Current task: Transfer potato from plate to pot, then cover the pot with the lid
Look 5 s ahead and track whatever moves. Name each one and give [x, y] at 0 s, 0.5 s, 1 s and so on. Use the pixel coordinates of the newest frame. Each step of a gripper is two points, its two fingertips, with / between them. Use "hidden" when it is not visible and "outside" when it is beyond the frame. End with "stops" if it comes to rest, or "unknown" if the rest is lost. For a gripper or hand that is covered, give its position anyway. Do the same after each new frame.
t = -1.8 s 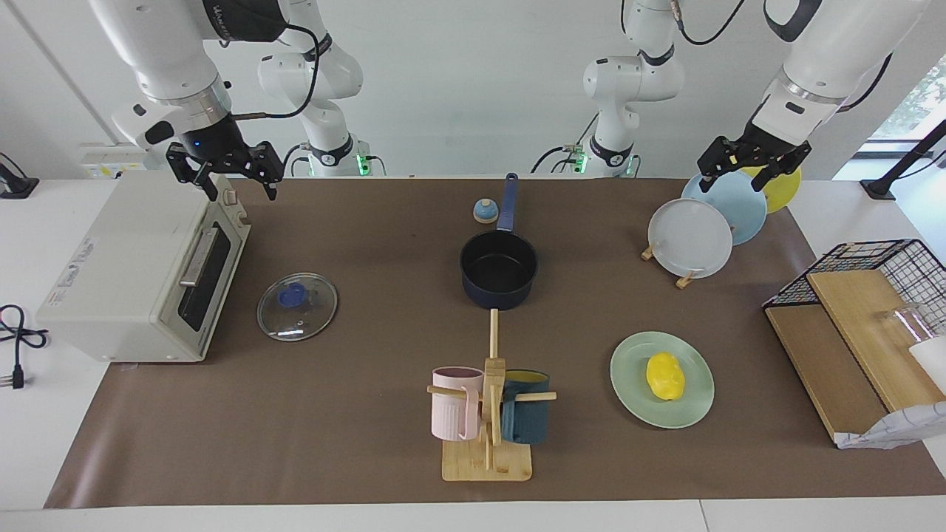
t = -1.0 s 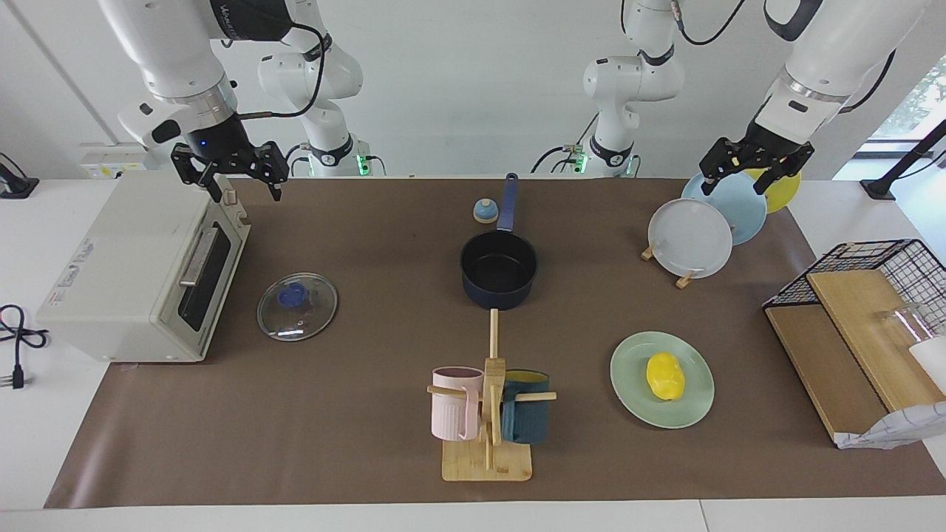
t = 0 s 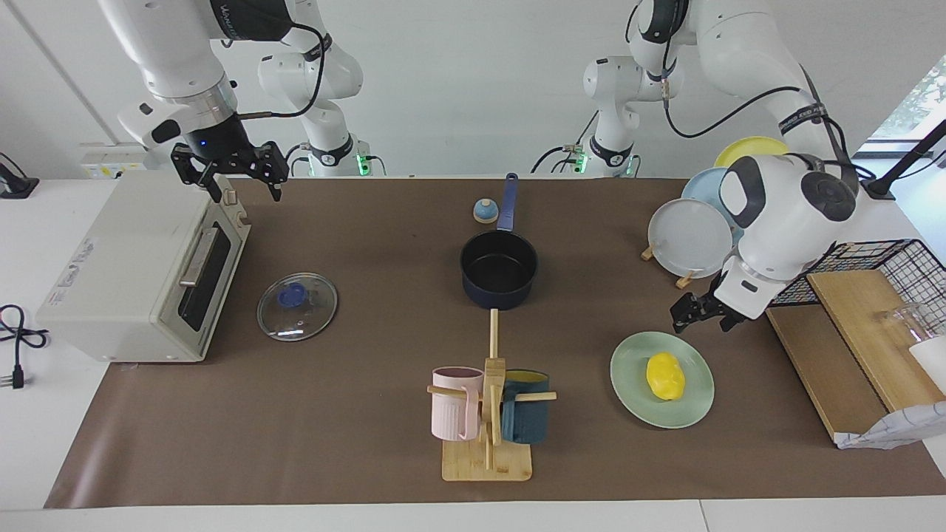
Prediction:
yellow potato: [665, 375] [665, 375] [665, 375] [667, 378] [669, 381] [675, 341] [577, 284] [513, 257] [502, 260] stops
robot's left gripper: [673, 341]/[716, 339] [653, 369]/[696, 369] [653, 372]/[697, 375] [647, 380]/[691, 383] [653, 382]/[683, 384] [655, 338]/[685, 336] [545, 266]/[574, 262] [492, 262]/[519, 260] [485, 264]/[511, 262] [485, 271]/[511, 270] [489, 273]/[515, 272]
robot's right gripper: [221, 199]/[276, 198] [221, 199]/[276, 198] [224, 203]/[279, 202] [226, 208]/[280, 206] [226, 208]/[280, 206] [241, 225]/[295, 221] [267, 279]/[319, 273] [275, 305]/[323, 296] stops

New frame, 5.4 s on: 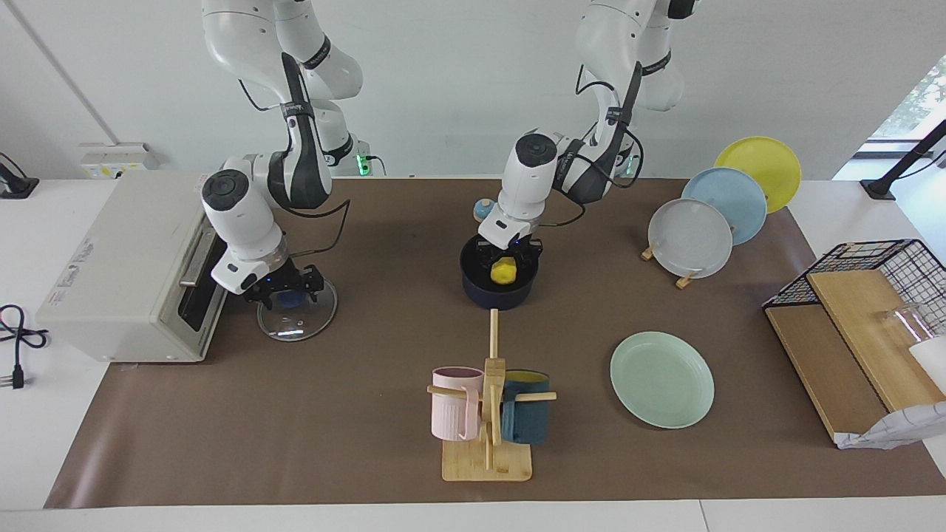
glass lid with blue knob: [297, 306] [297, 306] [297, 306] [298, 305] [326, 293] [364, 276] [440, 257] [485, 256] [499, 259] stops
robot's left gripper: [488, 273]/[513, 273] [487, 273]/[516, 273] [483, 272]/[521, 271] [489, 268]/[528, 266] [543, 251]/[586, 247] [662, 234]/[710, 232] [712, 201]/[764, 199] [706, 201]/[757, 199] [705, 201]/[757, 200] [705, 201]/[756, 199] [698, 198]/[749, 197]
robot's right gripper: [272, 307]/[313, 300] [275, 305]/[314, 299] [277, 305]/[312, 299] [281, 305]/[309, 300] [275, 299]/[306, 293] [340, 272]/[372, 269] [427, 248]/[458, 249] [482, 248]/[512, 249] [487, 253]/[516, 254] stops

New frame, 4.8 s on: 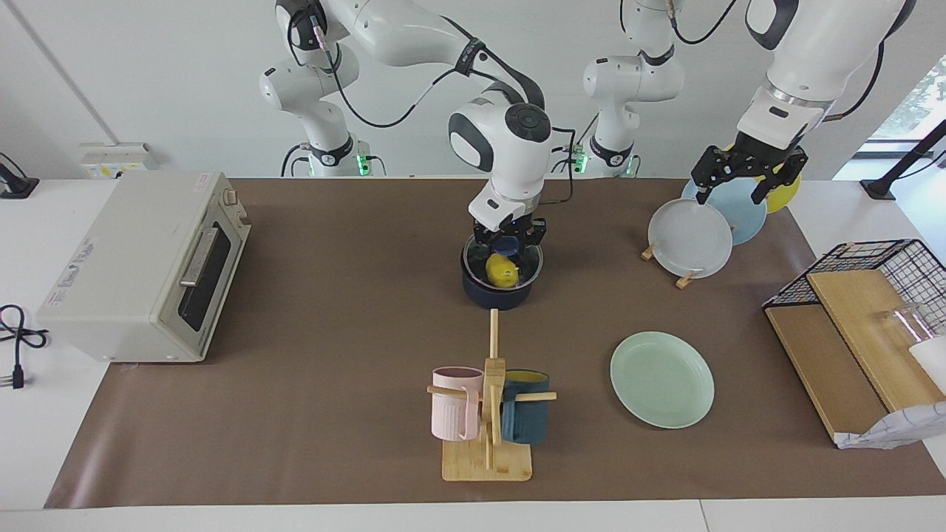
robot's right gripper: [490, 252]/[518, 253] [490, 252]/[518, 253] [486, 253]/[514, 255] [481, 252]/[519, 254] [472, 250]/[515, 252] [433, 237]/[480, 241] [342, 245]/[394, 247] [287, 220]/[340, 223] [273, 208]/[327, 211] [260, 199]/[314, 201] [249, 191]/[302, 192]

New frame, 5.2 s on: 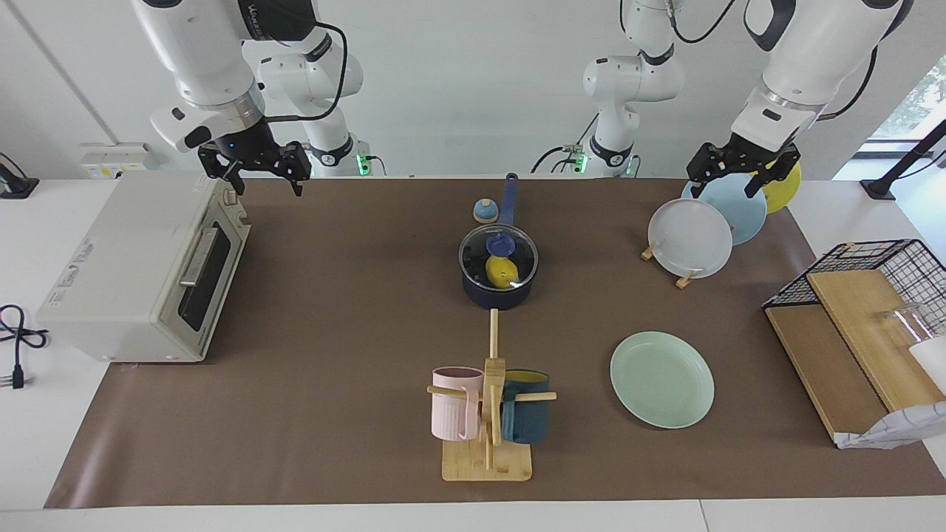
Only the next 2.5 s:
robot's right gripper: [242, 191]/[296, 193] [214, 195]/[267, 197] [211, 199]/[265, 200] [209, 199]/[263, 199] [201, 197]/[255, 198] [202, 197]/[255, 198]

